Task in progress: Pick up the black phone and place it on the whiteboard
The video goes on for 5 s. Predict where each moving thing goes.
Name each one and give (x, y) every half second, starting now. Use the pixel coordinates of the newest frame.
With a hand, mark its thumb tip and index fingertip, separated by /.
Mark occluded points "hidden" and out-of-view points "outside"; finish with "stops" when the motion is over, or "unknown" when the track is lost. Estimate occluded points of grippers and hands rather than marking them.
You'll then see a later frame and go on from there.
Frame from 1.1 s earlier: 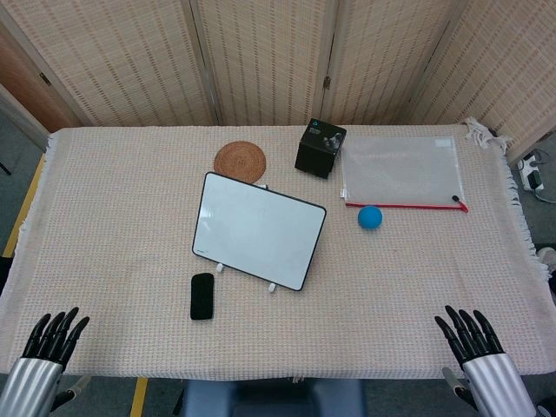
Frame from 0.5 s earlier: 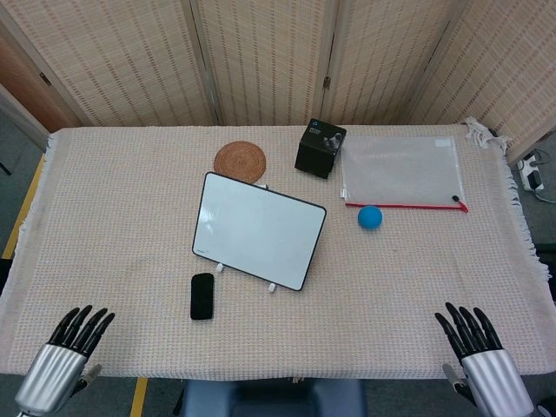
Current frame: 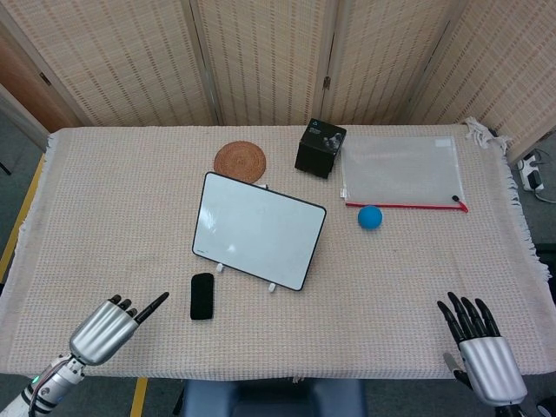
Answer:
black phone: (202, 296) (202, 296) (202, 296) (202, 296) (202, 296) (200, 298) (200, 301) (200, 280) (211, 255) (229, 248) (248, 247)
left robot hand: (131, 334)/(168, 294) (169, 314)/(195, 299) (186, 310)/(208, 299) (194, 310)/(219, 301) (193, 307)/(218, 298) (192, 308)/(216, 300) (192, 310)/(216, 299) (193, 292)/(207, 273) (203, 272)/(212, 246) (222, 264)/(234, 236) (243, 259)/(259, 235)
right robot hand: (446, 353)/(438, 301) (448, 342)/(445, 289) (451, 340)/(448, 287) (455, 340)/(453, 286) (458, 339)/(457, 285) (458, 339)/(458, 285) (459, 339)/(459, 285) (459, 340)/(459, 287) (460, 342)/(459, 288) (465, 342)/(467, 287) (472, 342)/(477, 286)

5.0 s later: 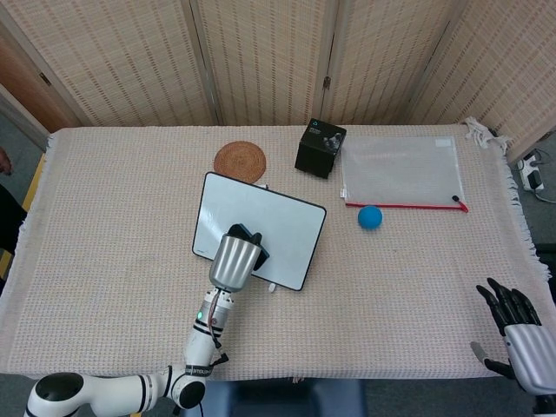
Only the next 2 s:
black phone: (248, 247) (260, 248) (266, 248) stops
left robot hand: (243, 259)/(259, 235) (255, 260)/(273, 237) (260, 260)/(281, 234) (249, 266)/(269, 230) (230, 272)/(247, 228)
right robot hand: (472, 342)/(477, 286) (480, 344)/(487, 288) (483, 346)/(491, 289) (481, 348)/(488, 291) (476, 350)/(481, 293)

